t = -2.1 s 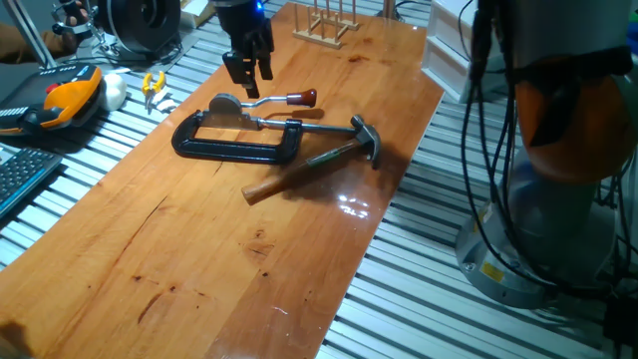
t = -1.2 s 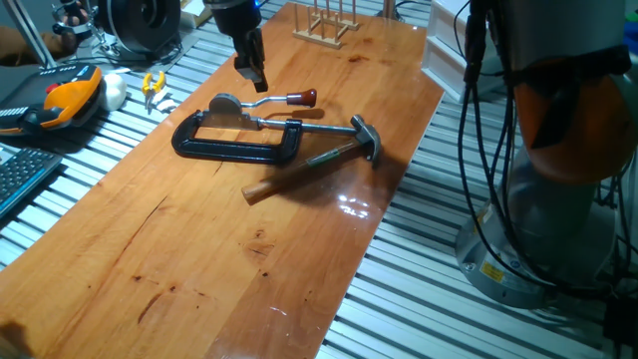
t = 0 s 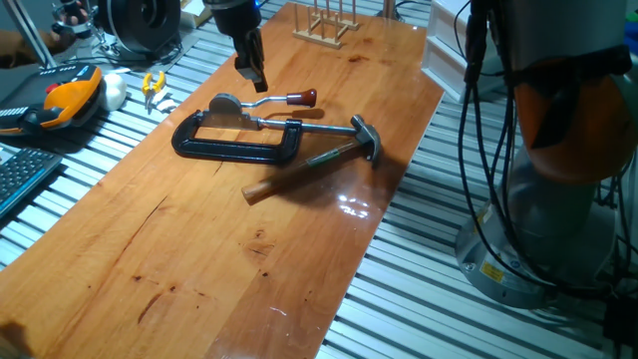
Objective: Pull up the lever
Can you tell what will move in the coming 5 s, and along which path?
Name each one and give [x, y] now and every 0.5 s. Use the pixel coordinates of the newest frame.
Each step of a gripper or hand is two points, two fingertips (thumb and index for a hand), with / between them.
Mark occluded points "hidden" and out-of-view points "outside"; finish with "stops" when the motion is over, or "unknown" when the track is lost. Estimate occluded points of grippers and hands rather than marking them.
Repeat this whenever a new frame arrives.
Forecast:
black robot gripper: [262, 91]/[259, 81] [261, 91]/[259, 80] [261, 91]/[259, 80] [258, 85]/[255, 75] [249, 76]/[246, 66] [241, 82]/[242, 72] [253, 82]/[252, 71] [264, 82]/[262, 71] [276, 79]/[272, 68] [285, 68]/[281, 57] [286, 65]/[282, 54]
human hand on the right: [73, 16]/[81, 9] [51, 8]/[60, 2] [43, 8]/[51, 1] [38, 8]/[46, 1] outside outside outside outside [54, 7]/[63, 1] stops

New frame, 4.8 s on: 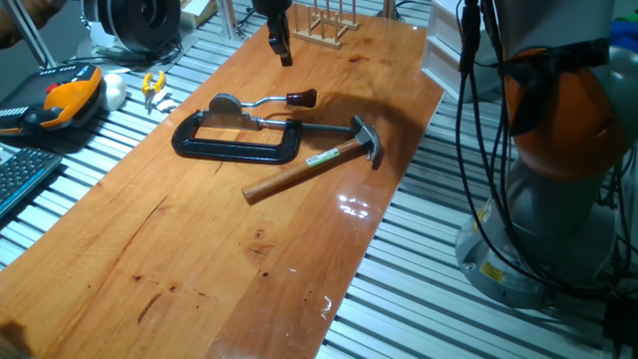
black robot gripper: [287, 65]/[283, 54] [284, 65]/[280, 54] [283, 65]/[280, 54] [282, 67]/[280, 56] [288, 77]/[286, 66] [293, 93]/[291, 81] [294, 105]/[293, 93] [297, 111]/[296, 98] stops
human hand on the right: [54, 7]/[63, 1] outside outside [37, 7]/[45, 1] [42, 13]/[50, 4] [48, 17]/[56, 7] [57, 17]/[67, 8] stops

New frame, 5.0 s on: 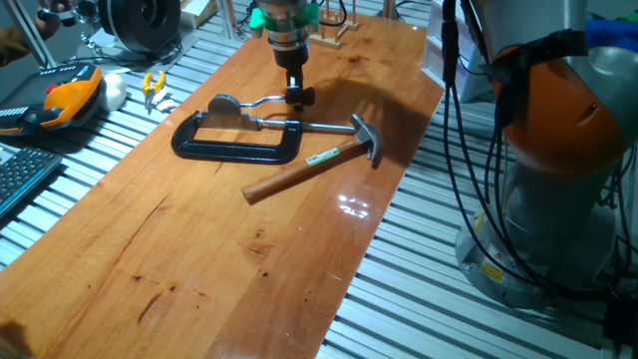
metal lever with red-brown knob: [250, 108] [246, 107] [242, 107] [238, 104] [233, 105] [230, 105] stops
black C-clamp: [249, 141] [246, 142] [244, 143] [242, 144] [241, 144] stops
black robot gripper: [298, 111]/[297, 100] [292, 103]/[291, 93] [286, 97]/[285, 87] [279, 88]/[277, 79] [271, 84]/[270, 76] [266, 84]/[265, 75] [262, 84]/[261, 75] stops
human hand on the right: [60, 19]/[70, 9] [52, 18]/[61, 8] [44, 17]/[53, 7] [34, 13]/[43, 4] outside outside outside outside [33, 9]/[42, 2] [46, 15]/[55, 6] [53, 13]/[62, 5]

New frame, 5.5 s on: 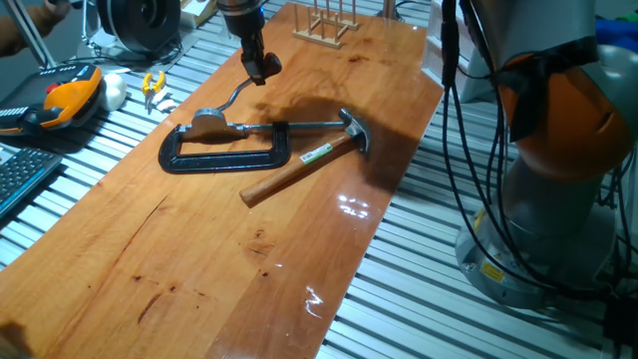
metal lever with red-brown knob: [227, 106] [222, 105] [215, 105] stops
black robot gripper: [260, 85]/[259, 75] [244, 80]/[244, 72] [223, 75]/[225, 69] [209, 69]/[211, 64] [210, 65]/[212, 60] [216, 63]/[218, 56] [227, 69]/[232, 50] [235, 66]/[239, 48] [239, 64]/[240, 47] [243, 62]/[241, 47] [246, 61]/[242, 46]
human hand on the right: [60, 12]/[70, 4] outside outside outside outside outside [47, 9]/[56, 2] [48, 9]/[57, 2] outside outside outside

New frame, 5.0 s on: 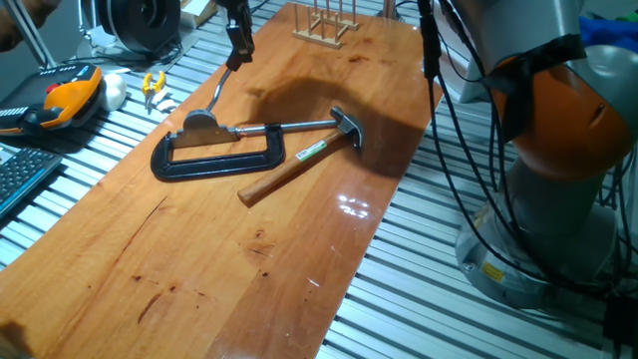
metal lever with red-brown knob: [212, 104] [209, 105] [205, 106] [201, 108] [197, 112] [196, 113] [194, 115] [194, 115] [194, 116] [190, 119] [185, 122]
black C-clamp: [230, 152] [230, 153] [230, 154] [229, 155] [228, 158] [228, 159] [227, 161] [227, 161] [227, 162] [226, 165] [225, 169]
black robot gripper: [246, 61]/[242, 46] [237, 58]/[234, 46] [224, 56]/[221, 45] [210, 55]/[208, 45] [202, 56]/[200, 47] [200, 57]/[198, 48] [198, 58]/[196, 49] [198, 58]/[196, 49] [198, 59]/[196, 49] [185, 62]/[185, 52] [170, 65]/[173, 56]

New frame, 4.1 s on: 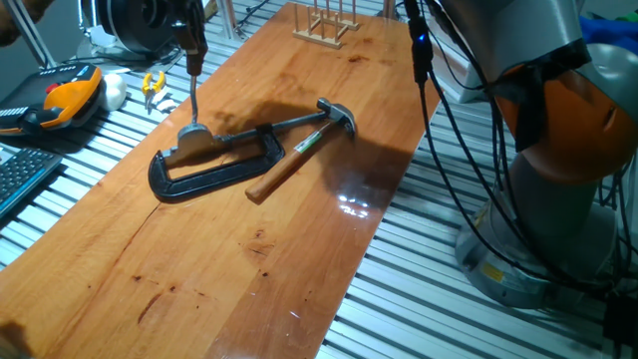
metal lever with red-brown knob: [194, 117] [189, 120] [184, 123] [175, 128] stops
black C-clamp: [227, 163] [226, 166] [224, 170] [219, 174] stops
black robot gripper: [197, 59]/[195, 49] [182, 62]/[183, 53] [167, 66]/[170, 57] [152, 75]/[155, 65] [149, 75]/[154, 65] [156, 67]/[163, 55] [168, 55]/[176, 42] [187, 42]/[192, 29] [195, 39]/[198, 25] stops

